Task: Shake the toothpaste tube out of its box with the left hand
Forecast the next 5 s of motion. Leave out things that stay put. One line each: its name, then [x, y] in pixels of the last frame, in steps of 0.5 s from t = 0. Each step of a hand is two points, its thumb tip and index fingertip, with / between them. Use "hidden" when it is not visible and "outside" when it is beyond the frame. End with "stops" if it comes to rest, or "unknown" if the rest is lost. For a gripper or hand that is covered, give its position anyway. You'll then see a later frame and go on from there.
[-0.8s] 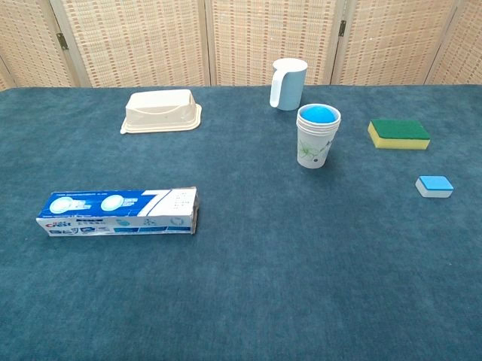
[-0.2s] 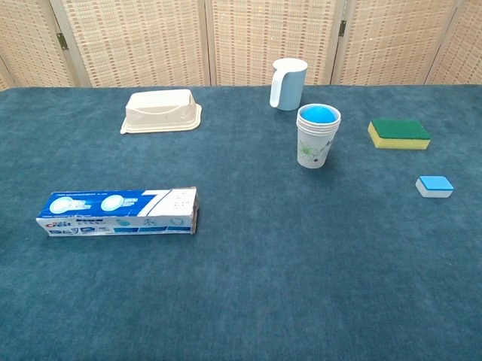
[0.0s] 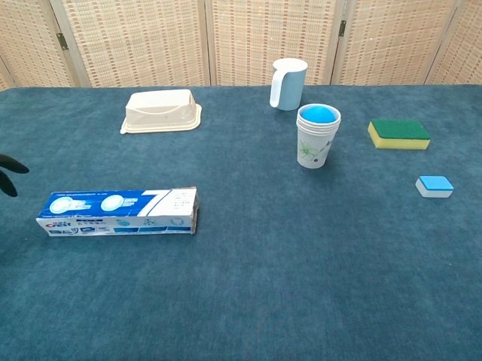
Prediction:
blue and white toothpaste box: [119, 212] [119, 212] [119, 212] [119, 212] [120, 211] [121, 210] [121, 208] [123, 201] [130, 188] [135, 174] [117, 138]
left robot hand: [0, 242]/[28, 171] [34, 236]/[65, 169] [51, 230]/[80, 170] [54, 225]/[80, 171] [55, 222]/[78, 172] [56, 220]/[77, 176] [55, 216]/[75, 175] [55, 203]/[75, 162] [61, 178]/[86, 139] [68, 159]/[98, 122] [58, 115]/[93, 82]

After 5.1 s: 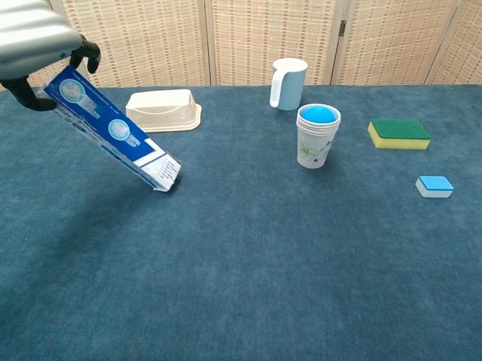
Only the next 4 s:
blue and white toothpaste box: [112, 129] [110, 98] [112, 69] [116, 35] [114, 3] [135, 5] [145, 59] [135, 154] [133, 174]
toothpaste tube with white cap: hidden hidden [144, 120] [156, 120] [162, 124] [159, 137] [155, 142] stops
left robot hand: [56, 105]/[91, 72] [56, 64]/[102, 33] [58, 26]/[110, 6] [61, 5]/[113, 0] outside outside [70, 55]/[99, 2] [57, 131]/[82, 65] [38, 176]/[75, 93]

